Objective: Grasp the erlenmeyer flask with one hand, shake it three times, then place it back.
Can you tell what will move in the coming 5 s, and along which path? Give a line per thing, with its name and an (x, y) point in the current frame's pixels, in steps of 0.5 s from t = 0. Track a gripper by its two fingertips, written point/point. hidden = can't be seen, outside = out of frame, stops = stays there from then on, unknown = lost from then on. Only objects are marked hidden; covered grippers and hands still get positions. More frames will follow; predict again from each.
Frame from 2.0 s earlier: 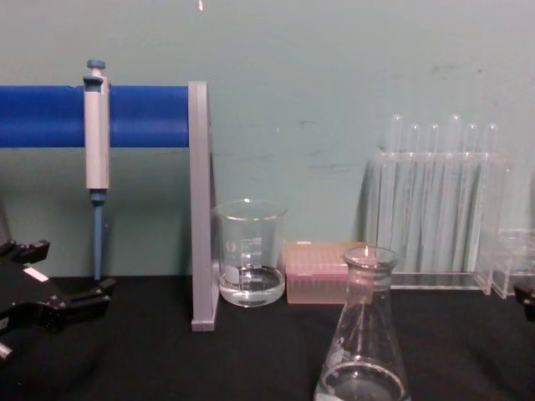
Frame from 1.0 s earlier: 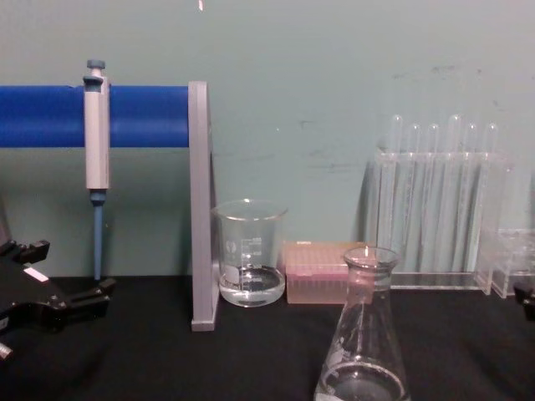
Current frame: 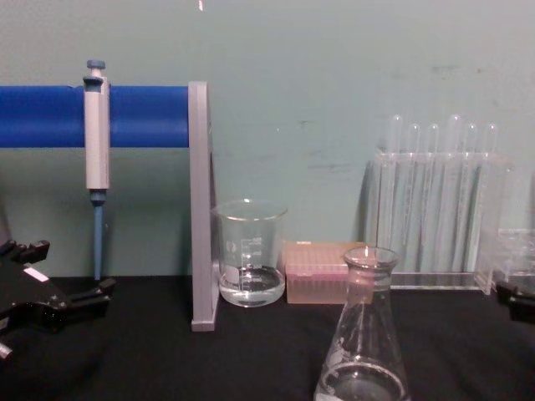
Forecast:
glass erlenmeyer flask: (364, 346) (364, 346) (364, 346) (364, 346) (364, 346) (364, 346) (364, 346) (364, 346) (364, 346) (369, 337) (378, 272)
robot's right gripper: (502, 287)/outside (463, 299)/(521, 266) (428, 311)/(479, 275) (376, 314)/(427, 278) (349, 293)/(405, 265) (327, 293)/(382, 265) (320, 294)/(376, 266) (323, 293)/(374, 267) (336, 286)/(362, 272) (341, 271)/(366, 260) (355, 198)/(383, 190)

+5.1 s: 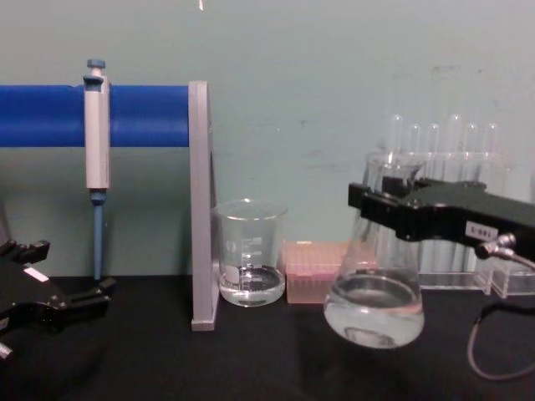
glass erlenmeyer flask: (380, 259) (376, 258) (369, 264) (331, 278) (314, 285) (353, 276) (405, 268) (442, 261) (460, 262) (449, 264) (400, 270)
robot's right gripper: (356, 189)/(384, 181) (363, 185)/(391, 176) (350, 195)/(379, 186) (302, 207)/(331, 197) (280, 210)/(309, 200) (325, 204)/(355, 195) (382, 198)/(411, 190) (417, 192)/(447, 185) (443, 194)/(474, 187) (439, 195)/(470, 187) (373, 197)/(402, 188)

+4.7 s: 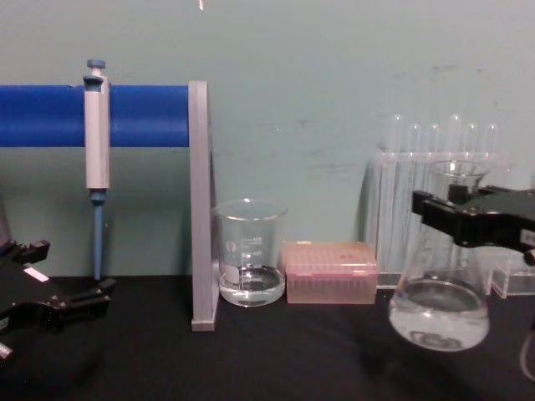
glass erlenmeyer flask: (445, 265) (371, 273) (316, 279) (323, 276) (381, 263) (428, 257) (463, 256) (474, 257) (456, 258) (419, 259) (383, 263)
robot's right gripper: (418, 196)/(448, 188) (336, 198)/(366, 189) (279, 207)/(309, 196) (286, 205)/(316, 194) (355, 192)/(384, 183) (408, 189)/(438, 181) (442, 188)/(472, 181) (457, 190)/(488, 183) (437, 188)/(467, 181) (394, 191)/(424, 183) (356, 193)/(386, 184)

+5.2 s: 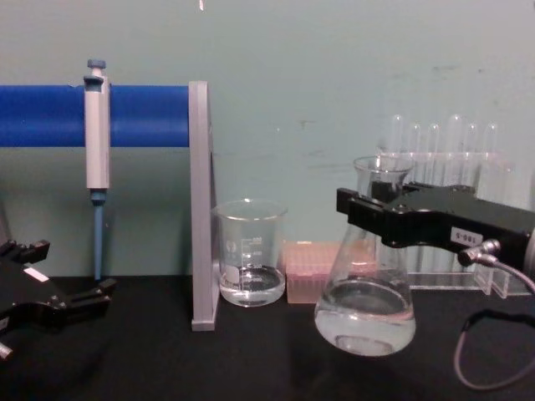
glass erlenmeyer flask: (370, 265) (364, 283) (363, 303) (361, 324) (361, 337) (362, 346) (362, 348) stops
robot's right gripper: (345, 194)/(374, 186) (337, 213)/(366, 203) (333, 234)/(362, 224) (332, 262)/(359, 250) (330, 275)/(358, 263) (333, 284)/(360, 272) (333, 289)/(359, 276) (333, 289)/(360, 276) (323, 294)/(368, 272) (317, 298)/(376, 269) (334, 300)/(392, 271)

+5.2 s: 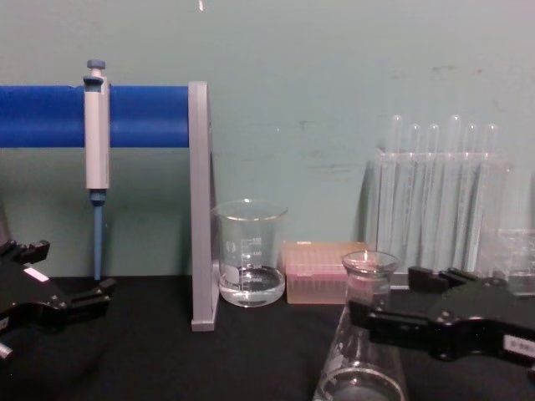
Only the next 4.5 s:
robot's right gripper: (356, 306)/(413, 273) (400, 296)/(456, 263) (461, 265)/(526, 243) (454, 277)/(522, 260) stops

